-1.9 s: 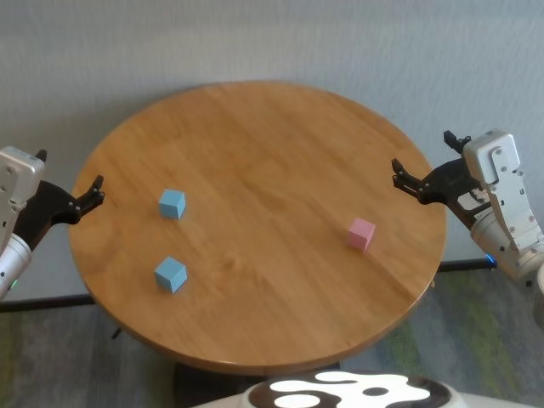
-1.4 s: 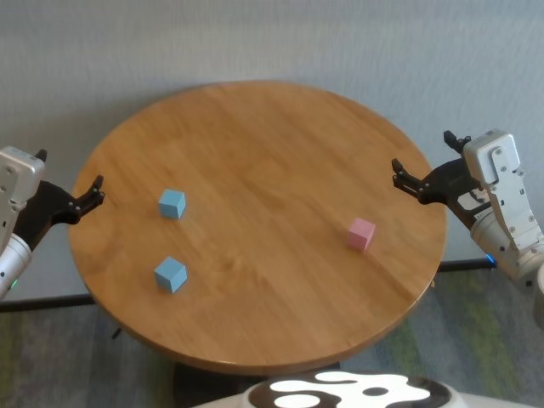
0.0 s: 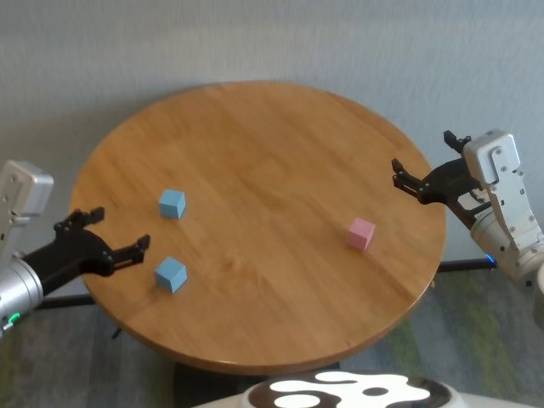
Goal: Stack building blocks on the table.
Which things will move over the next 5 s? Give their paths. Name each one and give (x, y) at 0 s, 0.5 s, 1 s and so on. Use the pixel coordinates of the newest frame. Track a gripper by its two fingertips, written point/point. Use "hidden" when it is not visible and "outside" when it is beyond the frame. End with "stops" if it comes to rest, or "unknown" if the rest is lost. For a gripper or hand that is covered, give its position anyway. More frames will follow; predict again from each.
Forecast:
left gripper: (102, 211)/(148, 238) (126, 233)/(168, 263) (145, 250)/(183, 283) (144, 251)/(183, 284) (144, 248)/(183, 279) (144, 246)/(184, 275) (144, 244)/(185, 270) (144, 243)/(186, 267) (147, 247)/(187, 270) (149, 249)/(189, 272) (151, 250)/(191, 275)

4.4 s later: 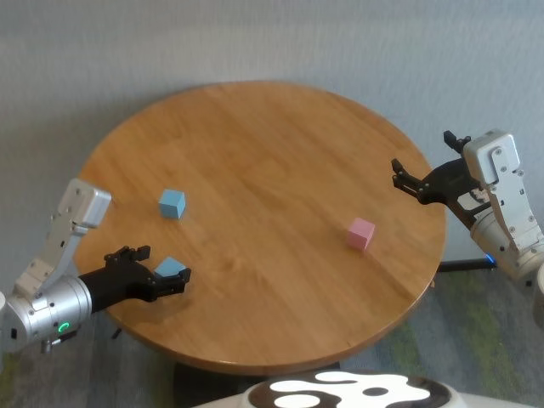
blue cube: (171, 275) (171, 275) (171, 275) (171, 275) (171, 275) (171, 275) (171, 274) (171, 274) (173, 272) (184, 269) (206, 256)
left gripper: (149, 249)/(189, 271) (151, 251)/(190, 275) (152, 249)/(191, 274) (155, 251)/(193, 278) (158, 253)/(195, 282) (160, 253)/(195, 282) (162, 255)/(193, 280) (167, 258)/(188, 275) (170, 258)/(188, 273) (182, 255)/(199, 271) (206, 241)/(220, 260)

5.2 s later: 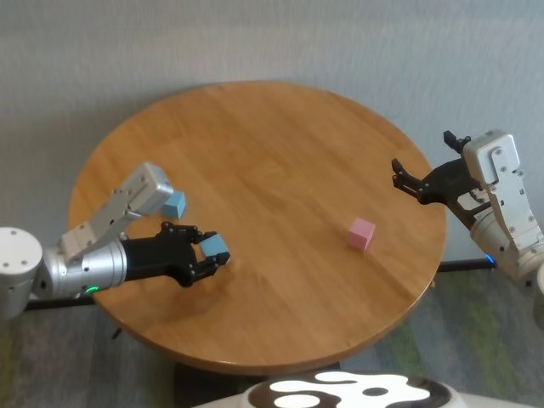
blue cube: (214, 251) (229, 251) (243, 252) (258, 252) (258, 255) (259, 258) stops
left gripper: (215, 235)/(228, 256) (230, 236)/(242, 256) (245, 237)/(256, 256) (259, 237)/(270, 257) (260, 239)/(270, 259) (259, 238)/(272, 262) (251, 222)/(271, 256) (217, 182)/(248, 217) (142, 118)/(185, 149) (125, 113)/(169, 143) (126, 124)/(168, 155)

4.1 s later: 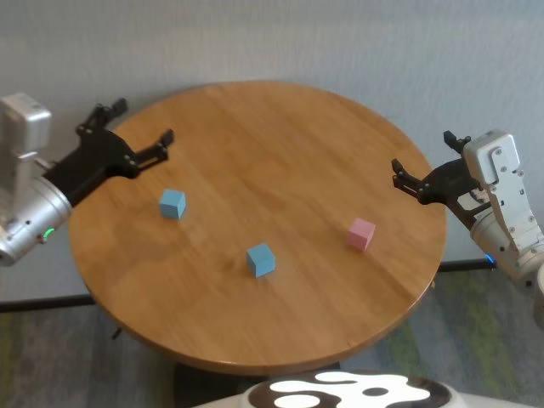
left gripper: (125, 104)/(171, 134) (126, 115)/(169, 146) (126, 127)/(167, 157) (127, 136)/(166, 166) stops
right gripper: (394, 161)/(446, 133) (394, 161)/(446, 133) (394, 161)/(446, 133) (394, 161)/(446, 133) (386, 178)/(434, 151) (367, 204)/(409, 176) (355, 222)/(393, 192) (350, 235)/(386, 207) (345, 237)/(380, 210) (344, 234)/(377, 209) (344, 230)/(373, 209)

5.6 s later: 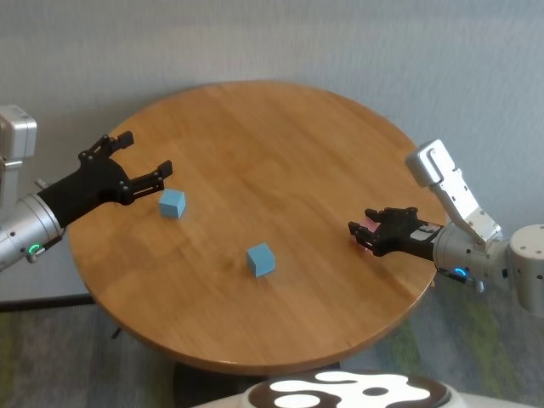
pink cube: (366, 233) (366, 233) (364, 231) (337, 216) (296, 217) (273, 234) (267, 240) (264, 244) (260, 243) stops
right gripper: (350, 224)/(366, 212) (350, 224)/(366, 212) (348, 223)/(365, 210) (321, 209)/(337, 194) (279, 213)/(294, 196) (256, 230)/(269, 212) (250, 238)/(264, 220) (247, 242)/(261, 224) (243, 241)/(257, 222) stops

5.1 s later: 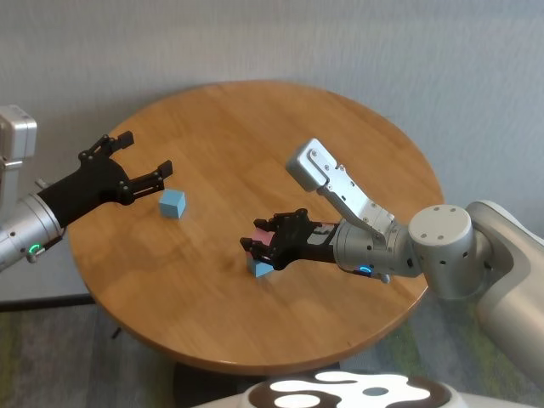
left gripper: (131, 137)/(170, 166) (131, 137)/(170, 166) (131, 137)/(170, 166) (131, 137)/(170, 166) (131, 137)/(170, 166) (131, 137)/(170, 166) (131, 137)/(170, 166) (131, 137)/(170, 166) (131, 140)/(171, 167) (133, 155)/(174, 177) (129, 171)/(170, 192)
right gripper: (242, 241)/(255, 223) (242, 241)/(255, 223) (239, 245)/(259, 218) (251, 221)/(279, 191) (268, 190)/(303, 160) (285, 158)/(327, 128) (308, 137)/(355, 114) (322, 131)/(372, 112) (323, 141)/(372, 119) stops

